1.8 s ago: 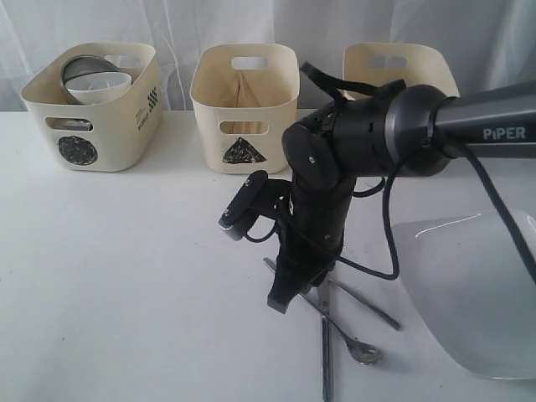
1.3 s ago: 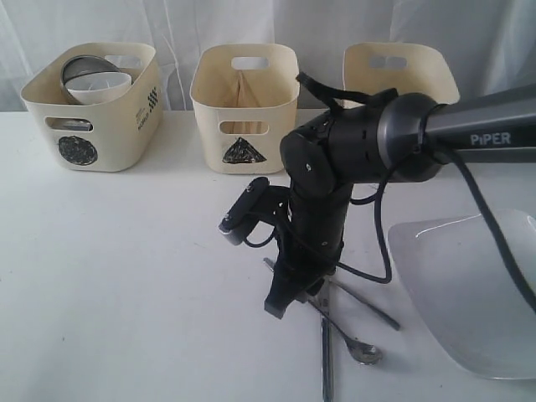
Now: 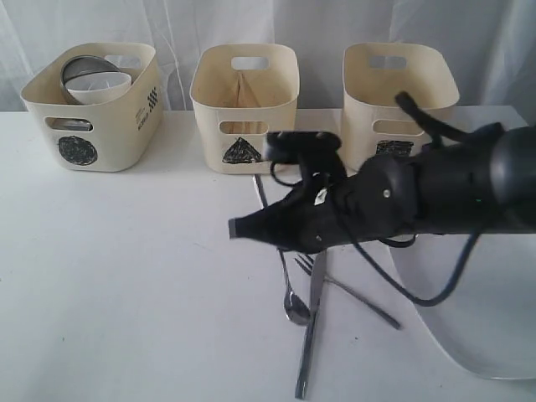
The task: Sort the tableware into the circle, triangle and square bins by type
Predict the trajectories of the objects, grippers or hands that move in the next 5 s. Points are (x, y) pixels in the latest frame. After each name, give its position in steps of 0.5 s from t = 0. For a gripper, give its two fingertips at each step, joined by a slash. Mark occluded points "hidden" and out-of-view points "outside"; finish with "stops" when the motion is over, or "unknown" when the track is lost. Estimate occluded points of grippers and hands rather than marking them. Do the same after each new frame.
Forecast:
metal spoon: (281, 254) (283, 84) hidden hidden hidden hidden hidden hidden hidden hidden hidden
metal table knife: (312, 322) (312, 322) (312, 322) (312, 322) (312, 322) (312, 322) (312, 322) (306, 316) (277, 281) (260, 240) (232, 216)
metal fork: (346, 289) (346, 289) (346, 289) (346, 289) (346, 289) (346, 289) (346, 289) hidden hidden hidden (327, 260)
robot's right gripper: (265, 239)/(271, 238) (299, 19)/(304, 22) (267, 38)/(271, 40) (268, 59)/(280, 62) (318, 182)/(332, 178) (305, 292)/(340, 286) (299, 320)/(346, 323) (295, 337)/(326, 341) (274, 290)/(284, 291) (294, 200)/(303, 199) (280, 97)/(280, 97)

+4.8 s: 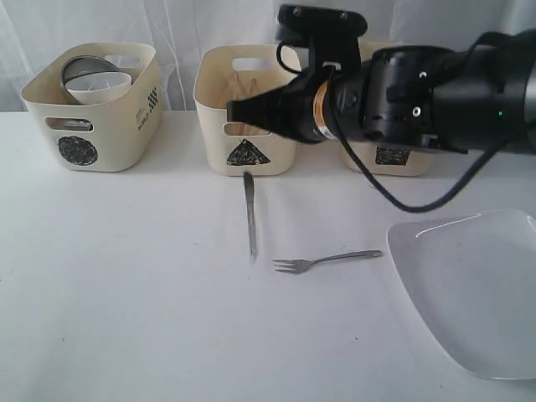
metal table knife: (250, 214) (205, 218) (178, 220) (178, 220) (178, 220) (178, 220) (189, 230) hidden (183, 224) stops
robot's right gripper: (277, 111)/(278, 111) (281, 160)/(285, 160) (178, 224)/(212, 219) (130, 216)/(159, 225) (130, 212)/(154, 220) (129, 212)/(133, 213) (184, 237)/(187, 237) (179, 219)/(179, 219) (184, 190)/(200, 185) (184, 210)/(207, 184) (201, 206)/(225, 183)

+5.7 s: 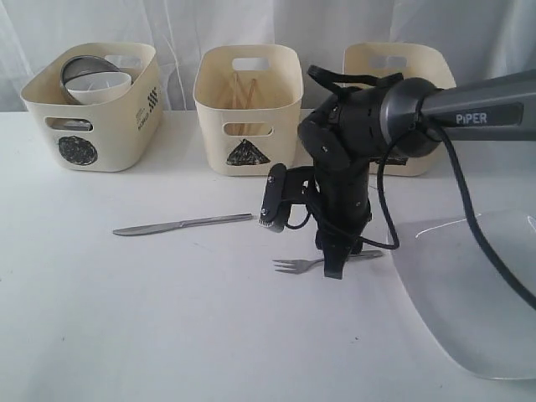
metal table knife: (183, 224) (183, 224) (183, 224) (183, 224) (183, 224) (183, 224) (183, 224) (183, 224) (183, 224) (183, 224) (186, 241)
metal fork: (327, 260) (327, 260) (326, 264) (324, 271) (281, 183) (286, 46) hidden hidden hidden hidden hidden
robot's right gripper: (340, 256)/(344, 224) (330, 260)/(334, 233) (330, 274)/(334, 247) (325, 279)/(326, 275) (278, 196)/(282, 195) (282, 51)/(286, 51) (235, 80)/(262, 78) (229, 166)/(232, 164) (198, 188)/(198, 188) (192, 192)/(192, 192) (195, 217)/(195, 217)

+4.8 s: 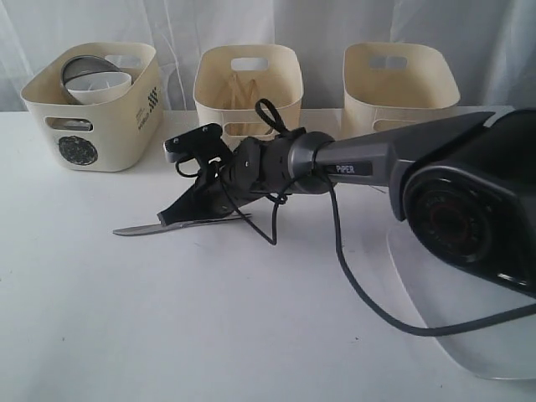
metal table knife: (183, 224) (192, 265) (251, 265) (253, 263) (253, 263) (253, 263) (250, 264) (239, 271) (251, 281) (246, 252) (263, 120)
robot's right gripper: (194, 207)/(194, 207) (196, 249)/(196, 249) (226, 266)/(226, 266) (231, 265)/(251, 235) (221, 268)/(242, 232) (216, 259)/(238, 226) (227, 267)/(243, 244) (211, 258)/(217, 253) (235, 269)/(241, 266) (230, 239)/(237, 238) (270, 106)/(275, 109)

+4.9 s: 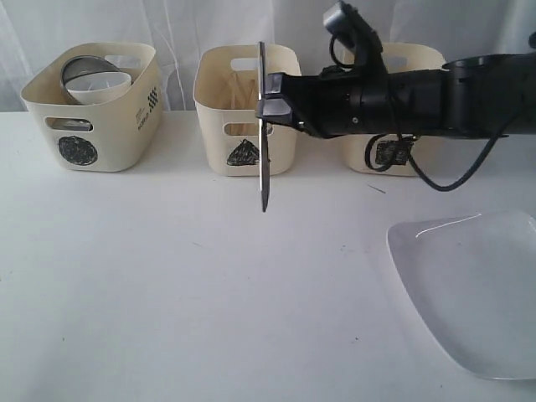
metal table knife: (263, 127) (263, 90) (263, 53) (261, 80) hidden hidden hidden hidden hidden hidden hidden
white square plate: (484, 291) (484, 291) (484, 291) (484, 291) (484, 291) (484, 291) (484, 291) (484, 291) (484, 291) (484, 291) (474, 283)
robot's right gripper: (253, 113)/(258, 116) (269, 61)/(275, 63) (262, 23)/(267, 26) (251, 33)/(262, 39) (248, 48)/(267, 50) (337, 149)/(360, 137) (403, 335)/(431, 292) (426, 361)/(454, 313) (428, 377)/(455, 330) (437, 368)/(458, 330) (439, 359)/(448, 345)

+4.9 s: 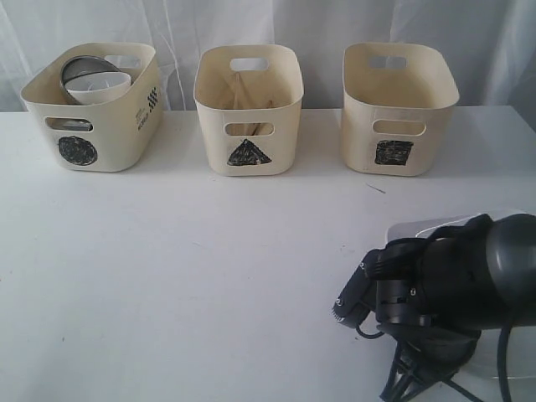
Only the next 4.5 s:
white square plate: (484, 291) (435, 247) (438, 186) (422, 91) (403, 44) (380, 31) (374, 38) (377, 57) (375, 83) (374, 99)
robot's right gripper: (439, 359)/(449, 344) (395, 262)/(398, 259) (425, 200)/(429, 198) (407, 89)/(412, 86) (371, 31)/(375, 28) (343, 11)/(346, 9) (331, 26)/(334, 25) (341, 34)/(345, 33) (342, 25)/(359, 18) (392, 65)/(397, 63)

